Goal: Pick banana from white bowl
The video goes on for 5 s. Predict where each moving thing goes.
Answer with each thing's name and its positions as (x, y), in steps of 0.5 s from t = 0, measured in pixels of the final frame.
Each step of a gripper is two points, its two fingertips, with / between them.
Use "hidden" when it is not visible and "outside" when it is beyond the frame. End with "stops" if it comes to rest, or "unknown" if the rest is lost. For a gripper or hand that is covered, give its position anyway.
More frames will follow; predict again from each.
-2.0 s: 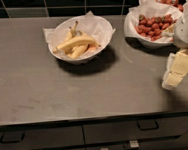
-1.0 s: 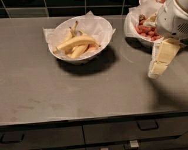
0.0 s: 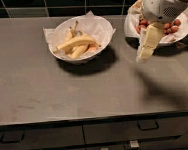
robot gripper with cream fingers: (140, 62)/(128, 11) (132, 54)/(119, 8) (121, 44)/(108, 6) (119, 42)/(108, 3) (114, 41)/(103, 3) (107, 40)/(96, 4) (101, 38)/(89, 3) (97, 39)/(85, 8) (90, 43)/(77, 14) (84, 47)/(71, 19) (80, 48)/(68, 24)

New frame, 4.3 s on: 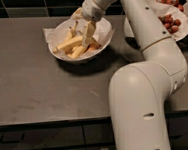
long yellow banana: (77, 42) (76, 42) (75, 42) (75, 42) (74, 41) stops
robot gripper with cream fingers: (85, 46)/(71, 18) (81, 48)/(69, 22) (77, 49)/(67, 27) (75, 50)/(65, 30) (73, 50)/(67, 38) (72, 48)/(67, 39) stops

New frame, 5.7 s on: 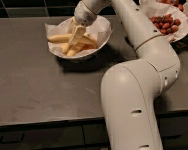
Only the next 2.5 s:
long yellow banana: (73, 39) (73, 39) (73, 40) (73, 40) (70, 40) (68, 39)
robot gripper with cream fingers: (71, 44)/(67, 36) (72, 44)/(67, 35) (73, 45)/(67, 36) (73, 46)/(67, 36) (69, 44)/(65, 34) (67, 43)/(63, 33)

